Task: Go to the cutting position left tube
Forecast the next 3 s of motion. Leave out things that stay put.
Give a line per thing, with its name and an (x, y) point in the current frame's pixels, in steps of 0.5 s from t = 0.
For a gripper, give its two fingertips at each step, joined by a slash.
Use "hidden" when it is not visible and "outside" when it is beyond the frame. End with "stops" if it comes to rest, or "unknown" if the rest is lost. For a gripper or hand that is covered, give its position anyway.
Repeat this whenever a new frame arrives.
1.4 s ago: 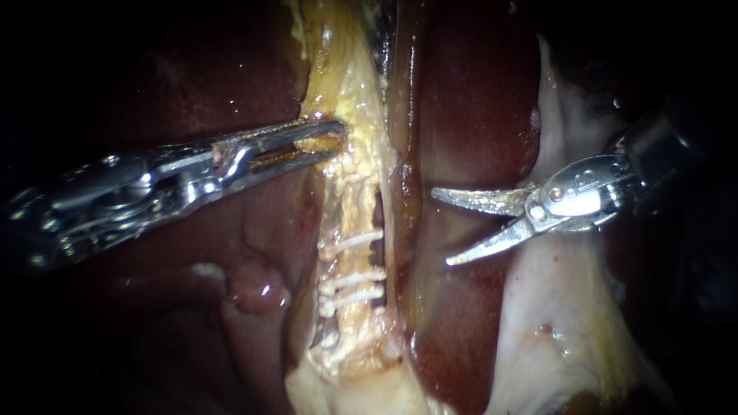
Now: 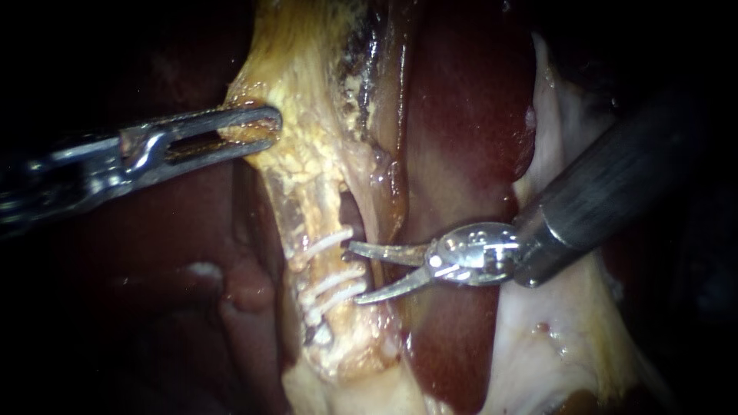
right gripper: (349, 246)/(356, 301) (348, 248)/(345, 299) (346, 251)/(334, 296) (341, 260)/(327, 307) (335, 268)/(318, 317) (313, 276)/(305, 325) (267, 282)/(284, 328)

